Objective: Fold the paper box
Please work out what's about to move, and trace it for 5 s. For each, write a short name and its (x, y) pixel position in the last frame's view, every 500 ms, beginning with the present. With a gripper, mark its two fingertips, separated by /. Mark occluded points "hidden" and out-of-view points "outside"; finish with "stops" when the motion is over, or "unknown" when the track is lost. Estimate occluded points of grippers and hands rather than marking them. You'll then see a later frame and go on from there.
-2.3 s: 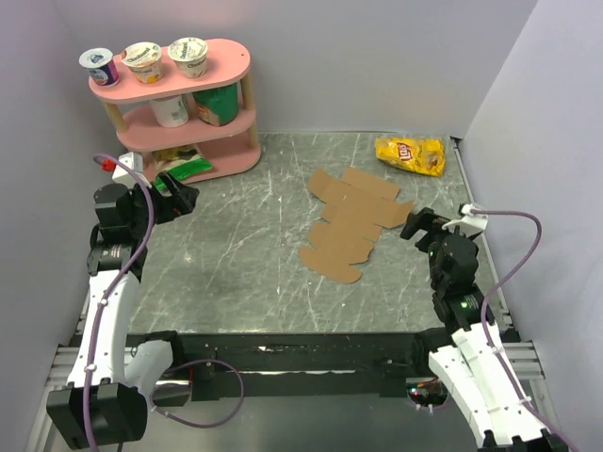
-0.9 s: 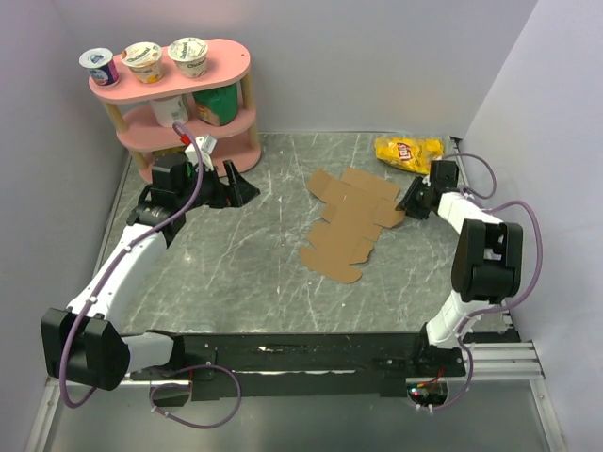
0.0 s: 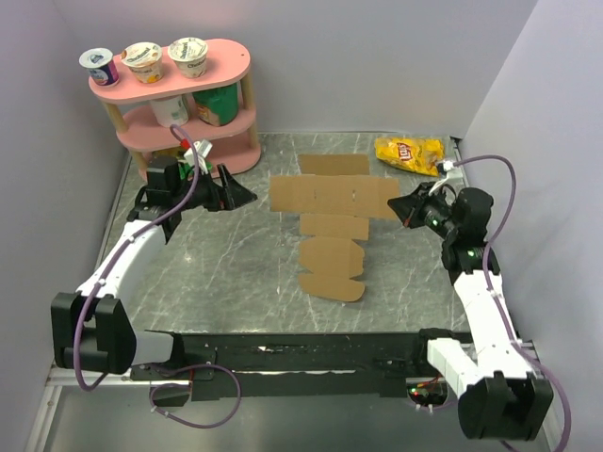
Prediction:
brown cardboard box blank: (334, 218) (322, 226) (320, 230) (330, 242) (331, 264) (329, 269) (332, 275) (354, 274) (366, 259) (360, 258) (361, 258)
robot's left gripper: (238, 197)/(256, 196) (245, 201)/(263, 203) (264, 211)/(268, 212) (276, 219)/(276, 219) (287, 241)/(287, 241) (289, 242)/(289, 242) (290, 246)/(290, 246) (288, 247)/(302, 257) (281, 232)/(303, 248) (297, 237)/(314, 255) (309, 241)/(324, 263)
robot's right gripper: (390, 200)/(390, 200) (381, 209)/(381, 209) (379, 211)/(379, 211) (388, 205)/(412, 209) (358, 206)/(367, 225) (343, 204)/(350, 224) (340, 224)/(344, 233) (348, 228)/(349, 231) (351, 229)/(351, 230) (332, 229)/(332, 229) (326, 235)/(326, 235)

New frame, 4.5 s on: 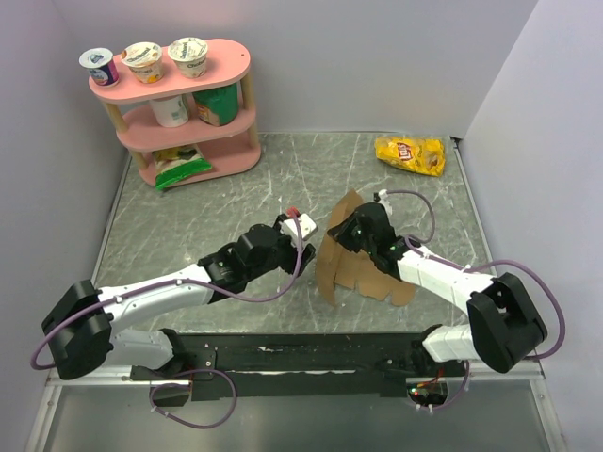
brown cardboard box blank: (360, 259) (361, 258) (364, 257) (368, 254) (372, 248) (373, 242) (367, 234) (370, 233) (373, 237) stops
robot's left gripper: (299, 236)/(314, 254) (310, 242)/(325, 264) (316, 236)/(333, 261) (313, 235)/(331, 259) (312, 226)/(335, 251) (322, 229)/(344, 254) (315, 245)/(341, 265) (295, 239)/(322, 259) (316, 232)/(335, 262) (326, 226)/(345, 255) (324, 235)/(341, 256)
robot's right gripper: (330, 231)/(330, 231) (326, 235)/(326, 235) (328, 236)/(328, 236) (336, 230)/(336, 230) (342, 218)/(342, 218) (350, 215)/(350, 215) (355, 210)/(355, 210) (354, 212)/(354, 212) (348, 217)/(348, 217) stops

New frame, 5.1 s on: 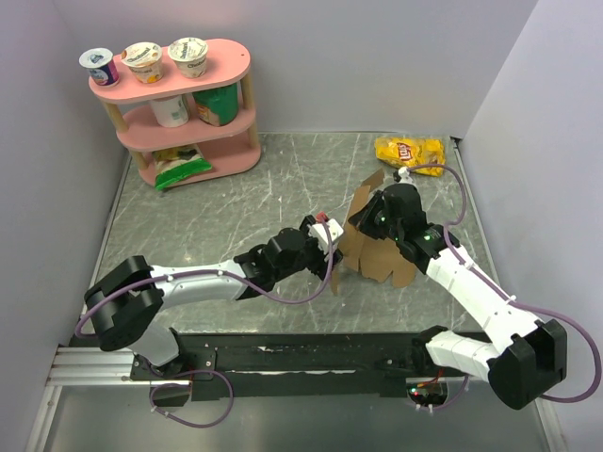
brown cardboard box blank: (373, 240) (379, 265) (366, 276) (364, 286) (364, 285) (358, 240) (361, 239) (363, 248) (358, 250) (352, 252) (348, 251)
robot's left gripper: (324, 235)/(341, 257) (328, 250)/(329, 251) (328, 252)/(328, 252) (325, 261)/(325, 261) (319, 257)/(327, 266) (314, 261)/(328, 275) (320, 264)/(332, 271) (326, 267)/(326, 268) (326, 272)/(327, 273) stops
robot's right gripper: (351, 220)/(351, 220) (344, 215)/(361, 222) (342, 231)/(363, 241) (328, 235)/(346, 248) (333, 243)/(334, 244) (337, 243)/(337, 243) (340, 240)/(340, 240) (346, 241)/(346, 241) (354, 242)/(354, 242) (357, 238)/(357, 238) (346, 228)/(360, 220)

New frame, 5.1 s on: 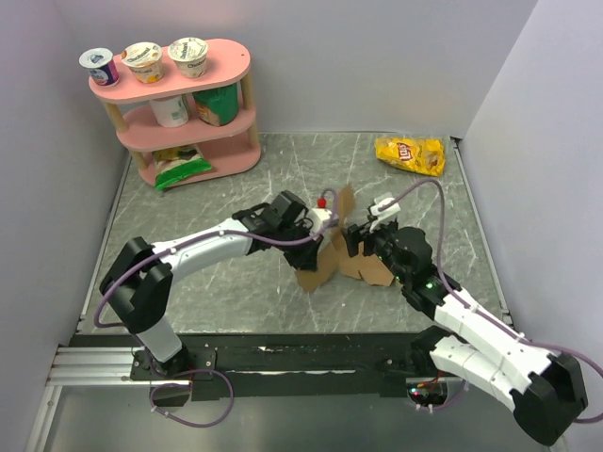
brown cardboard box blank: (347, 250) (351, 266) (341, 275) (330, 284) (324, 290) (327, 288) (327, 288) (327, 288) (323, 285) (313, 278) (306, 275)
robot's left gripper: (315, 268)/(316, 269) (301, 275)/(302, 276) (293, 257)/(293, 260) (288, 255)/(288, 257) (287, 252)/(288, 255) (281, 232)/(289, 244) (280, 224)/(303, 233) (285, 231)/(301, 232) (299, 237)/(303, 237) (303, 230)/(303, 230) (299, 223)/(299, 223)
robot's right gripper: (343, 228)/(368, 216) (350, 226)/(380, 206) (333, 223)/(346, 188) (331, 252)/(336, 220) (330, 241)/(333, 230) (326, 240)/(327, 237) (332, 234)/(345, 218) (336, 236)/(351, 218) (334, 235)/(350, 217) (333, 234)/(347, 212) (330, 230)/(341, 208)

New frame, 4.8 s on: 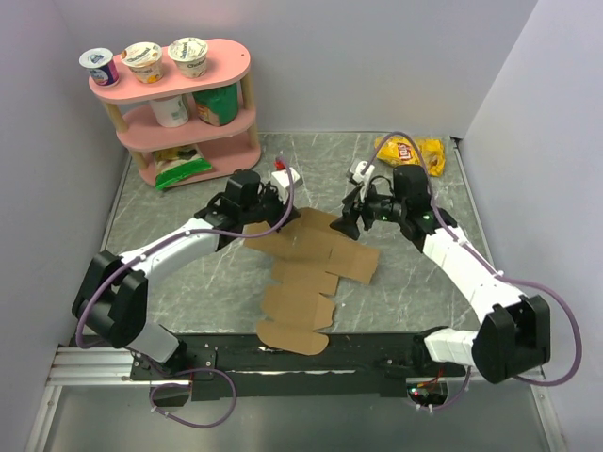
brown cardboard box blank: (305, 272) (308, 281) (302, 284) (299, 289) (302, 280) (306, 278) (309, 279) (307, 280) (308, 279) (311, 276) (314, 272)
robot's left gripper: (300, 215)/(300, 215) (303, 225)/(303, 225) (302, 223)/(302, 223) (286, 217)/(302, 230) (252, 225)/(280, 231) (266, 279)/(279, 279) (281, 279)/(291, 278) (265, 268)/(286, 269) (261, 241)/(278, 240) (244, 257)/(263, 253) (275, 246)/(293, 245)
robot's right gripper: (330, 225)/(342, 202) (327, 232)/(336, 209) (324, 229)/(326, 224) (318, 241)/(318, 241) (326, 235)/(326, 235) (322, 229)/(322, 229) (313, 244)/(313, 244) (311, 255)/(311, 255) (310, 258)/(310, 258) (318, 248)/(318, 248) (320, 244)/(320, 244)

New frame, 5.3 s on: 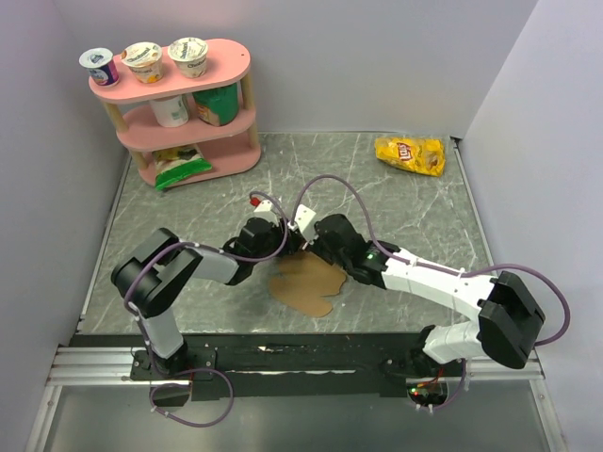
robot's left gripper: (290, 239)/(302, 240) (302, 239)/(309, 240) (295, 249)/(295, 249) (296, 257)/(297, 257) (292, 258)/(311, 265) (262, 244)/(288, 255) (281, 229)/(298, 246) (287, 227)/(296, 237) (299, 239)/(303, 242) (283, 231)/(304, 249) (230, 210)/(255, 214)
robot's right gripper: (322, 240)/(322, 240) (326, 238)/(326, 238) (325, 226)/(325, 226) (320, 229)/(320, 229) (320, 230)/(320, 230) (318, 234)/(318, 234) (317, 237)/(317, 237) (317, 238)/(317, 238) (320, 236)/(320, 236) (319, 233)/(319, 233) (314, 238)/(314, 238)

